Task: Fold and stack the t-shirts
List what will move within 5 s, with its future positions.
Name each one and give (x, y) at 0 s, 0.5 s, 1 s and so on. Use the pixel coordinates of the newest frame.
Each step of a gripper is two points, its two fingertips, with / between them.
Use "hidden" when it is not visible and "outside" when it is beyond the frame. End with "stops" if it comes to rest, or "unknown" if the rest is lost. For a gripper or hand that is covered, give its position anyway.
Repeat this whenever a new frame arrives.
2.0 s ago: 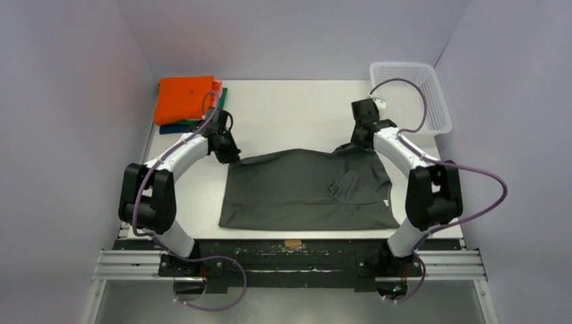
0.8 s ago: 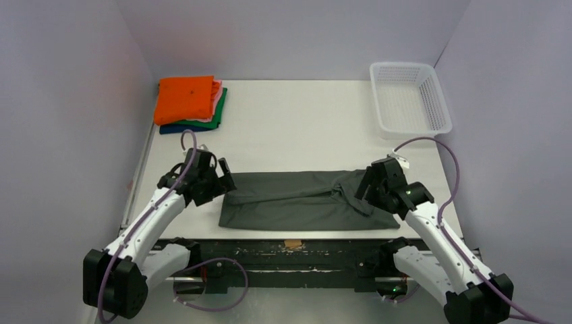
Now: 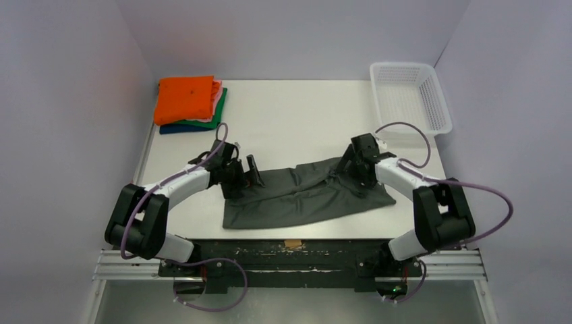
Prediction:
dark grey t-shirt: (306, 192) (300, 166) (302, 160) (302, 160) (302, 161) (302, 163) (301, 165) (302, 160) (303, 145) (304, 141) (305, 140)
robot's left gripper: (244, 195)/(264, 186) (268, 196)/(287, 188) (294, 206)/(315, 200) (277, 199)/(301, 197) (254, 218)/(273, 217) (270, 219)/(272, 218) (267, 228)/(267, 228) (276, 198)/(276, 198) (278, 155)/(278, 155) (279, 143)/(279, 143) (280, 136)/(287, 135)
robot's right gripper: (339, 172)/(358, 184) (308, 113)/(325, 121) (291, 99)/(307, 105) (302, 95)/(321, 101) (313, 191)/(331, 193) (310, 225)/(321, 225) (319, 234)/(319, 234) (313, 203)/(313, 203) (318, 164)/(318, 164) (324, 147)/(324, 147) (325, 139)/(329, 140)

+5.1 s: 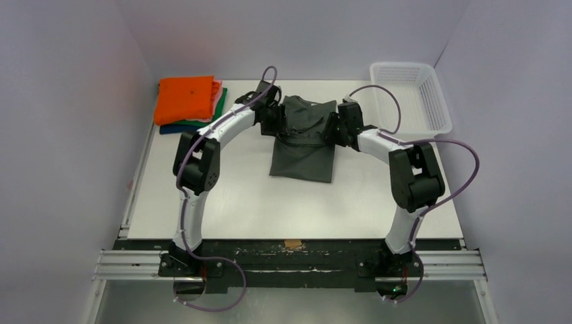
dark grey t-shirt: (306, 140) (310, 138) (310, 138) (310, 137) (310, 136) (310, 136) (310, 136) (310, 136) (310, 136) (309, 140) (307, 153)
robot's left gripper: (277, 134)/(288, 132) (262, 147)/(283, 142) (268, 148)/(288, 144) (281, 138)/(292, 136) (283, 134)/(290, 132) (272, 127)/(285, 124) (269, 167)/(290, 163) (280, 176)/(288, 174) (289, 174)/(289, 174) (288, 175)/(288, 175) (279, 212)/(279, 212)
robot's right gripper: (322, 135)/(330, 138) (320, 133)/(339, 139) (315, 128)/(334, 133) (317, 124)/(335, 131) (316, 120)/(330, 129) (318, 112)/(332, 122) (330, 142)/(346, 152) (336, 162)/(349, 170) (334, 168)/(341, 172) (335, 173)/(335, 173) (335, 210)/(335, 210)

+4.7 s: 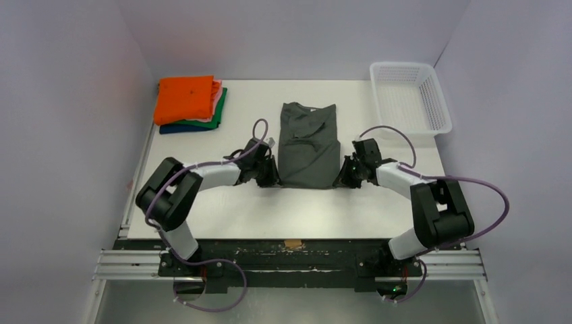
dark grey t-shirt: (308, 147) (305, 156) (302, 158) (301, 153) (304, 146) (306, 142) (308, 142) (305, 142) (285, 137) (245, 115) (220, 92)
robot's left gripper: (283, 185)/(283, 185) (277, 203)/(277, 203) (268, 160)/(268, 160) (271, 135)/(271, 135) (276, 125)/(276, 125) (266, 127)/(281, 122) (275, 140)/(287, 135) (295, 144)/(295, 144) (267, 130)/(267, 130) (226, 94)/(226, 94) (205, 73)/(205, 73)
robot's right gripper: (334, 185)/(334, 185) (335, 200)/(335, 200) (334, 158)/(334, 158) (334, 138)/(334, 138) (330, 129)/(330, 129) (329, 112)/(340, 121) (330, 122)/(344, 131) (336, 117)/(351, 124) (339, 117)/(355, 123) (344, 116)/(361, 123) (345, 117)/(362, 125)

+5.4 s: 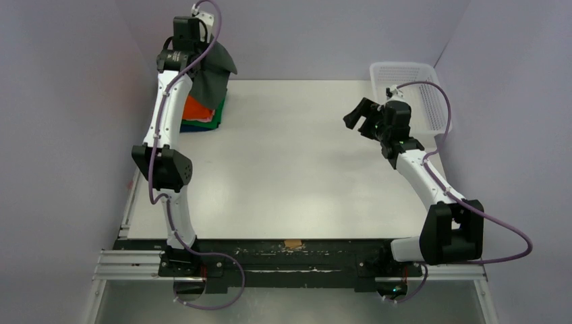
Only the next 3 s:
dark grey t-shirt: (210, 75) (198, 81) (191, 88) (188, 88) (184, 91) stops
robot's left gripper: (192, 60)/(192, 60) (181, 75)/(181, 75) (167, 84)/(168, 84) (146, 79)/(170, 76) (146, 71)/(171, 61) (213, 150)/(238, 147) (200, 161)/(227, 157)
robot's right gripper: (345, 117)/(363, 125) (343, 122)/(361, 129) (345, 121)/(362, 129) (345, 122)/(363, 131) (347, 121)/(366, 130) (357, 133)/(379, 141) (363, 139)/(386, 147)

